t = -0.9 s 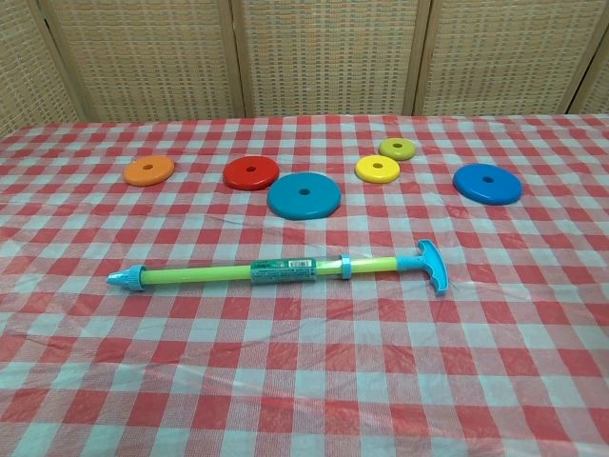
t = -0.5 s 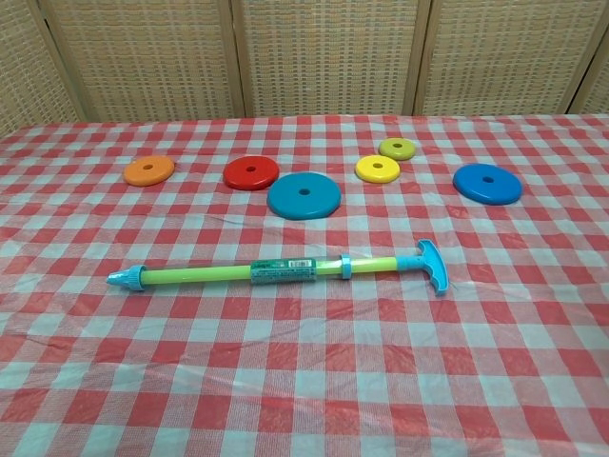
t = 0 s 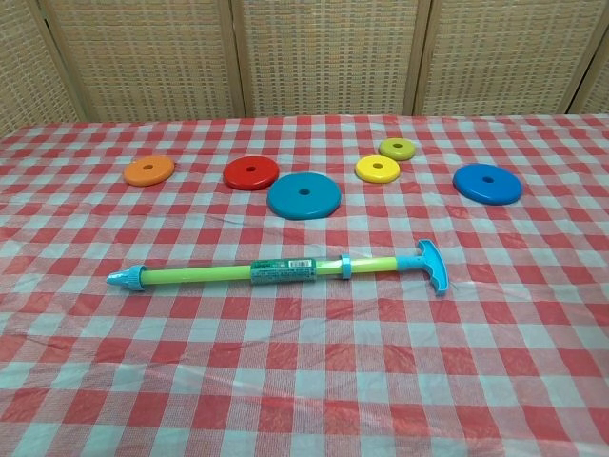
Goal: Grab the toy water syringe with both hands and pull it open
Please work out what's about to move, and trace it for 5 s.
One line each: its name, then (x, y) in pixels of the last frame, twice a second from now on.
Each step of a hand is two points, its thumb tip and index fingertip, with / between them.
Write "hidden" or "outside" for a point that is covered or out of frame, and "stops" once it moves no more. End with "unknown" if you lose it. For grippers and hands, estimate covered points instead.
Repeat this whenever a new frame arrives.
green and blue toy water syringe: (283, 270) (283, 270) (283, 270) (283, 270) (283, 270) (284, 272) (289, 268) (296, 222) (303, 172) (319, 156) (325, 148)
left robot hand: outside outside outside outside outside outside outside outside outside (123, 159)/(140, 118) (177, 161)/(191, 128)
right robot hand: outside (565, 109)/(564, 139) (480, 217)/(460, 188) (428, 262)/(403, 221) (413, 269)/(395, 240) (412, 277)/(402, 257) (417, 273)/(415, 256) (427, 223)/(426, 205) (434, 175)/(434, 157) (447, 161)/(449, 143) (454, 154)/(455, 136)

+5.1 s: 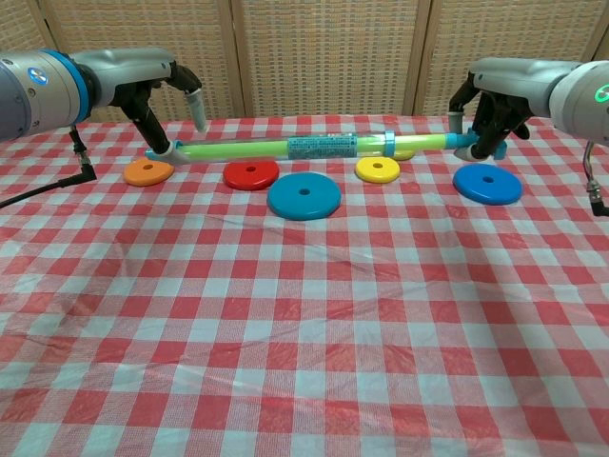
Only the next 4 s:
green and blue toy water syringe: (326, 147) (325, 141) (332, 142) (326, 147) (316, 149) (314, 147) (326, 148) (364, 209) (371, 223)
left robot hand: (187, 161)/(202, 129) (195, 154)/(208, 134) (199, 155)/(207, 134) (182, 164)/(190, 145) (148, 175)/(155, 156) (104, 179)/(111, 159) (108, 183)/(114, 164) (115, 204)/(144, 135) (70, 206)/(102, 105)
right robot hand: (455, 152)/(457, 134) (457, 150)/(459, 131) (465, 152)/(466, 134) (476, 151)/(477, 133) (495, 146)/(498, 129) (535, 139)/(538, 121) (561, 135)/(562, 118) outside outside

